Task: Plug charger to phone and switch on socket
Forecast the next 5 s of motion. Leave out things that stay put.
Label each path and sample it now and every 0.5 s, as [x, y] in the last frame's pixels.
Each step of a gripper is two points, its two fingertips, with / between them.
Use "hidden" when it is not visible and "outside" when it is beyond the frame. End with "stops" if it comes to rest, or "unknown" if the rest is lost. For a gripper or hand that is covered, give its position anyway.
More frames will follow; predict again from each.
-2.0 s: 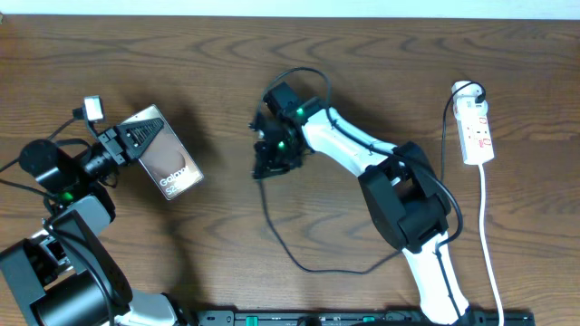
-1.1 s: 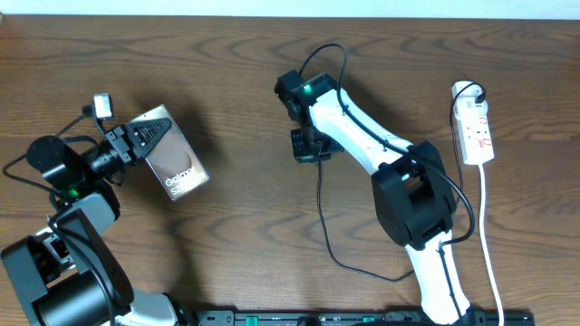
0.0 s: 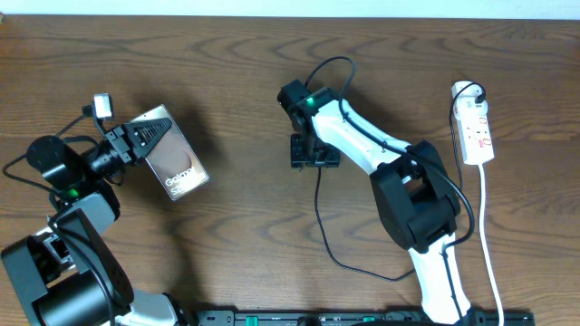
Galaxy smartphone: [168, 152] [168, 152] [168, 152] [168, 152] [168, 151] [168, 150] [179, 148] [182, 146] [181, 145] [178, 143] [174, 140]
black charger cable: [405, 199] [405, 199] [404, 199] [396, 199] [382, 199] [369, 199] [362, 198] [359, 197] stops
robot's left gripper: [169, 122]/[169, 122] [169, 122]/[169, 122] [169, 122]/[169, 122] [169, 122]/[169, 122] [169, 122]/[168, 122] [167, 120]/[167, 120] [176, 118]/[176, 118] [182, 116]/[182, 116] [182, 116]/[182, 116] [178, 114]/[178, 114] [174, 110]/[174, 110]
robot's right gripper: [301, 166]/[325, 166] [308, 166]/[321, 167] [314, 168]/[316, 168] [306, 166]/[306, 166] [247, 189]/[247, 189] [234, 193]/[234, 193] [218, 202]/[218, 202] [214, 197]/[214, 197] [214, 197]/[214, 197] [210, 192]/[210, 192] [207, 185]/[207, 185]

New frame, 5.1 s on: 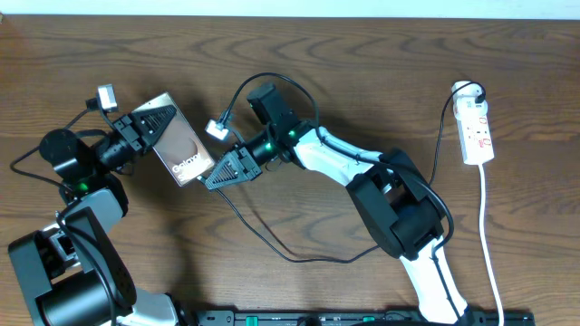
Galaxy smartphone: [173, 139] [177, 137] [177, 129] [179, 123] [169, 134] [157, 146] [161, 151] [180, 156] stops
black charger cable: [355, 193] [356, 193] [355, 190] [354, 187] [354, 188] [362, 195] [390, 198] [402, 200] stops
robot's left gripper: [174, 110]/[174, 109] [177, 107]/[177, 106] [176, 95]/[176, 95] [176, 94]/[176, 94] [164, 106]/[164, 106] [154, 116]/[154, 116] [160, 122]/[160, 122] [187, 127]/[187, 127] stops
robot's right gripper: [208, 184]/[208, 184] [210, 181]/[210, 181] [207, 171]/[207, 171] [206, 170]/[206, 170] [208, 172]/[208, 172] [224, 179]/[224, 179] [278, 164]/[278, 164] [309, 167]/[321, 165] [299, 171]/[324, 170] [304, 171]/[316, 171] [310, 172]/[310, 172]

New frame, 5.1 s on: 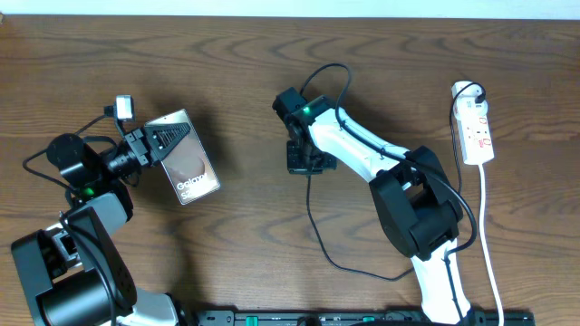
Galaxy smartphone: [183, 157] [182, 152] [180, 148] [182, 143] [186, 139] [187, 141] [187, 142] [189, 142] stops
black charger cable: [402, 200] [389, 200] [375, 201] [365, 200] stops
robot's left gripper: [187, 127]/[187, 127] [187, 127]/[187, 127] [183, 121]/[183, 121] [183, 114]/[183, 113] [185, 108]/[185, 108] [187, 112]/[187, 112] [187, 112]/[187, 112] [189, 112]/[189, 112] stops
robot's right gripper: [308, 172]/[308, 172] [246, 189]/[246, 189] [238, 194]/[238, 194] [224, 199]/[224, 199] [221, 195]/[221, 195] [221, 195]/[221, 195] [221, 195]/[221, 195] [221, 195]/[221, 195] [221, 195]/[221, 195] [225, 190]/[225, 190] [224, 188]/[224, 188]

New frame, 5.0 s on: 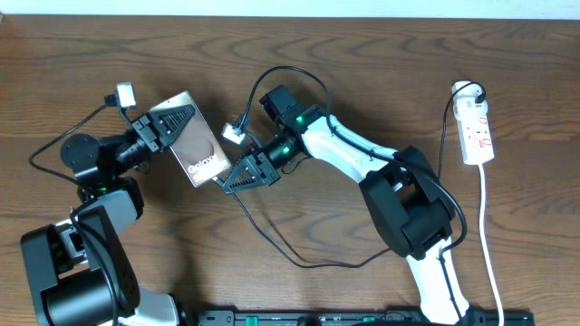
Galaxy smartphone: [190, 139] [189, 135] [187, 131] [181, 125] [181, 124] [194, 141] [180, 142] [162, 147] [163, 148] [165, 150] [173, 166]
black charger cable: [363, 197] [362, 194] [360, 192] [356, 188] [356, 188] [359, 197] [356, 195] [351, 195] [351, 195] [351, 196] [355, 200]
robot's left gripper: [192, 109]/[192, 109] [189, 105]/[190, 105] [186, 102]/[186, 102] [181, 97]/[181, 96] [180, 96]/[181, 96] [199, 112]/[199, 112] [176, 112]/[176, 112] [160, 118]/[160, 117] [161, 120]/[161, 119] [161, 120]/[161, 119] [169, 143]/[169, 142]
robot's right gripper: [224, 188]/[224, 188] [221, 182]/[221, 182] [218, 178]/[218, 178] [213, 171]/[213, 171] [213, 171]/[213, 170] [210, 168]/[210, 163] [215, 163]/[214, 158] [226, 149]/[226, 145] [222, 147]/[228, 145] [233, 144]/[257, 143] [278, 126]/[319, 119]

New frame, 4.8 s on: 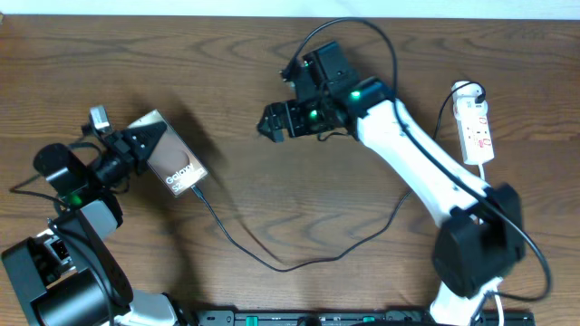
Galaxy smartphone: [168, 153] [181, 185] [178, 193] [179, 194] [180, 193] [185, 190] [190, 187] stops
black charger cable: [352, 197] [360, 204] [359, 205] [360, 205] [361, 206] stops
robot's left gripper: [164, 127]/[164, 126] [169, 168]/[169, 167] [163, 179]/[163, 177] [163, 181]/[164, 177] [163, 185]/[165, 177] [165, 190]/[168, 176] [165, 194]/[169, 178] [148, 185]/[162, 157] [166, 122]/[205, 110] [209, 115]/[252, 112] [206, 116]/[249, 113]
robot's right gripper: [261, 128]/[298, 122] [287, 130]/[329, 122] [289, 131]/[331, 123] [289, 131]/[331, 124] [289, 132]/[331, 124] [290, 133]/[332, 125] [290, 133]/[332, 125] [291, 132]/[333, 125] [300, 131]/[342, 125] [333, 113]/[377, 113] [488, 66]/[528, 86]

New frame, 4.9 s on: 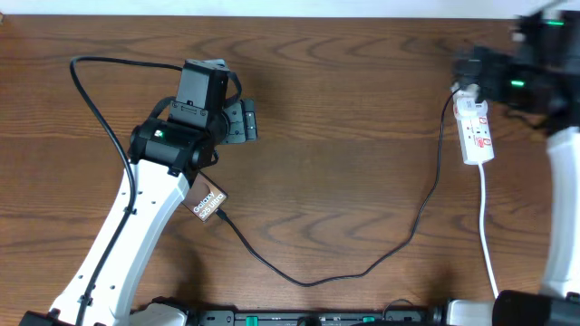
robot's right gripper: [464, 64]/[509, 81] [499, 97]/[524, 118] [471, 103]/[503, 115] [459, 101]/[491, 113] [454, 103]/[484, 118] [453, 103]/[483, 116] [451, 102]/[482, 115] [451, 100]/[481, 114] [457, 99]/[479, 113] [451, 107]/[482, 128] [515, 84]/[557, 117]

